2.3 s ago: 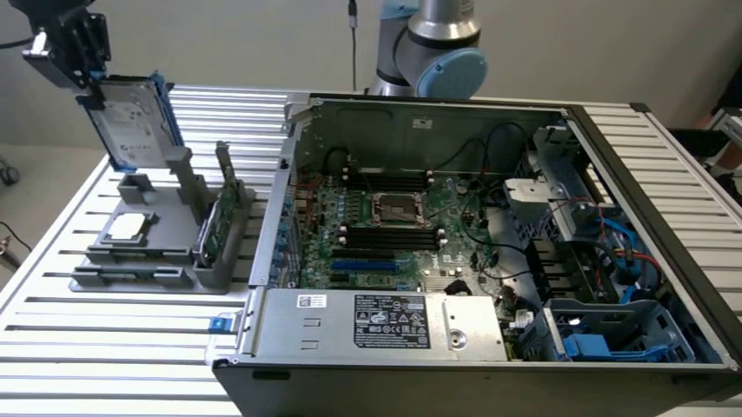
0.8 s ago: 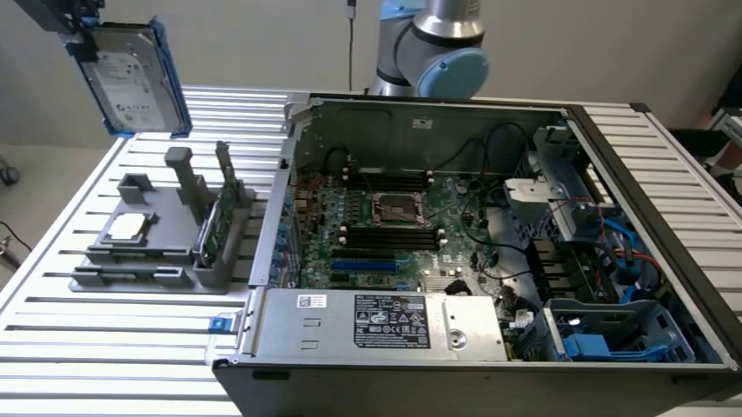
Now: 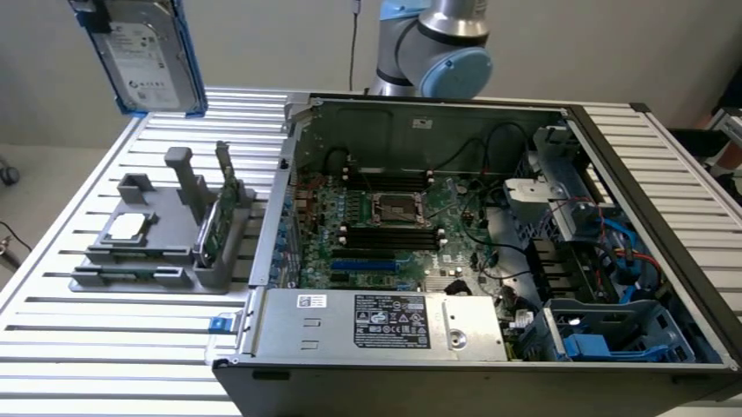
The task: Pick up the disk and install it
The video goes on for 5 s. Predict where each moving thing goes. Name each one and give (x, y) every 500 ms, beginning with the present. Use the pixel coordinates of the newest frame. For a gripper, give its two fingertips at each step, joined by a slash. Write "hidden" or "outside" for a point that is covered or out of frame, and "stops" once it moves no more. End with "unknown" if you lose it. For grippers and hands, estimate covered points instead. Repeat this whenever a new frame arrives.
hard disk in blue caddy: (143, 54) (156, 40) (170, 28) (185, 20) (202, 20) (219, 20) (237, 20) (255, 21) (274, 21) (296, 22) (319, 24)
gripper: (114, 32)/(107, 40) (124, 13)/(117, 22) outside/(128, 3) outside outside outside outside outside outside outside outside

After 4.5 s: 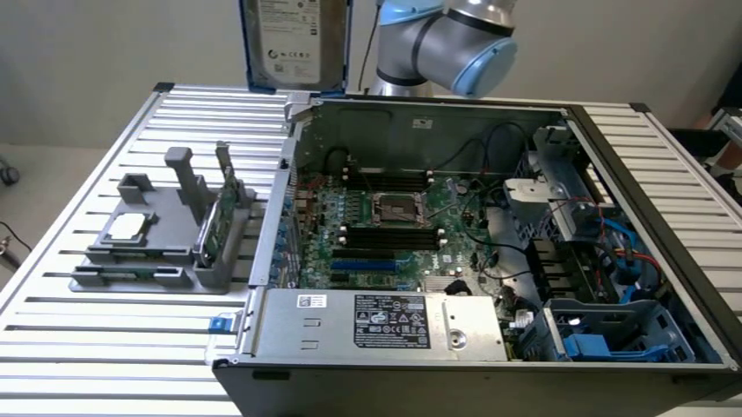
hard disk in blue caddy: (296, 22) (319, 24) (340, 26) (361, 29) (382, 31) (403, 34) (421, 38) (439, 43) (457, 48) (472, 53) (487, 59)
gripper: outside outside outside outside/(327, 0) outside/(349, 2) outside/(371, 5) outside/(393, 8) (406, 2)/(410, 13) (424, 8)/(429, 20) (439, 13)/(445, 26) (452, 19)/(458, 32)

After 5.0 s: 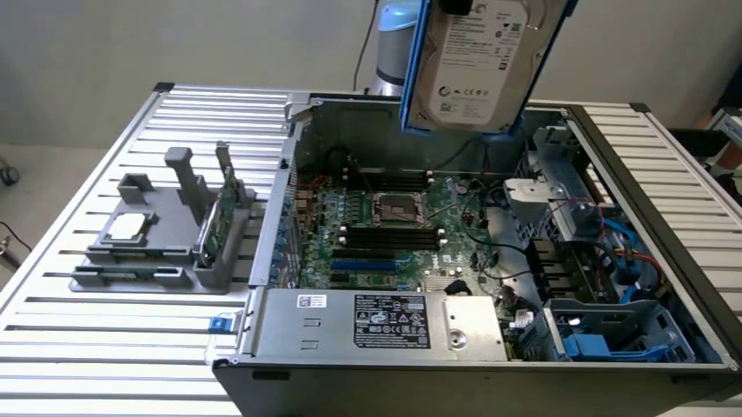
hard disk in blue caddy: (487, 59) (515, 66) (545, 71) (577, 77) (607, 86) (631, 98) (652, 112) (671, 130) (686, 153) (699, 178) (706, 198)
gripper: (452, 19)/(458, 32) (477, 26)/(485, 40) (508, 32)/(518, 46) (539, 37)/(551, 52) (569, 45)/(583, 60) (592, 56)/(607, 73) (614, 69)/(631, 87) (634, 86)/(652, 106) (649, 111)/(668, 132) (662, 137)/(682, 161) (672, 163)/(693, 189)

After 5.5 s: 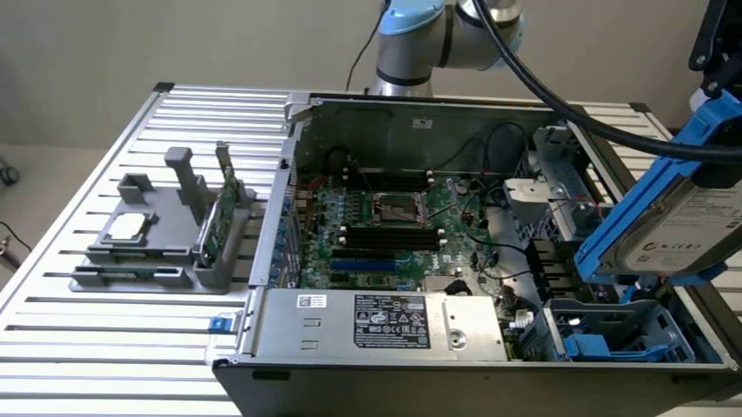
hard disk in blue caddy: (711, 215) (705, 228) (697, 236) (690, 245) (681, 254) (673, 261) (669, 265) (668, 266) (667, 268) (665, 271) (662, 274)
gripper: (674, 180)/(695, 205) (669, 190)/(689, 216) (662, 199)/(681, 225) (656, 208)/(674, 233) (650, 216)/(667, 241) (644, 224)/(661, 249) (641, 229)/(657, 254) (641, 229)/(657, 254) (640, 230)/(656, 255) (638, 233)/(653, 258) (635, 236)/(651, 261)

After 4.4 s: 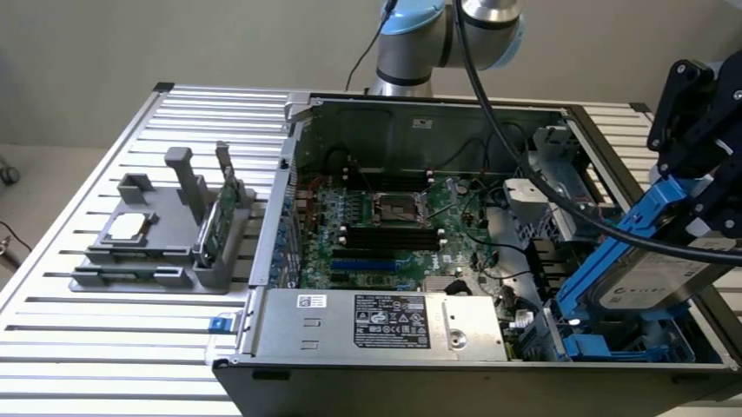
hard disk in blue caddy: (665, 270) (663, 274) (660, 277) (659, 281) (657, 284) (655, 286) (654, 286) (651, 286) (648, 288) (644, 291) (639, 295)
gripper: (638, 232)/(654, 257) (635, 236)/(651, 261) (634, 239)/(650, 263) (634, 242)/(649, 266) (632, 246)/(647, 270) (630, 248)/(645, 272) (628, 247)/(642, 271) (625, 246)/(640, 270) (622, 249)/(636, 273) (618, 252)/(631, 276) (612, 255)/(625, 279)

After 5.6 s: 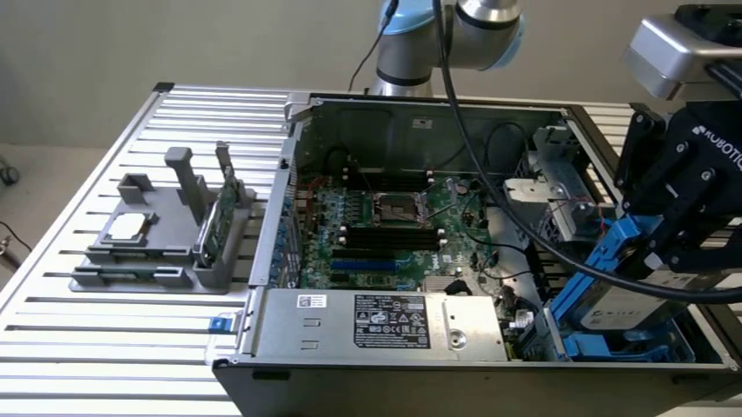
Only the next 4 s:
hard disk in blue caddy: (634, 299) (631, 302) (627, 306) (624, 309) (620, 313) (616, 318) (612, 323) (608, 329) (604, 334)
gripper: (609, 259)/(622, 282) (606, 263)/(618, 286) (601, 267)/(612, 291) (596, 272)/(607, 295) (591, 277)/(602, 300) (586, 282)/(596, 304) (582, 287)/(591, 309) (578, 291)/(588, 313) (576, 293)/(585, 315)

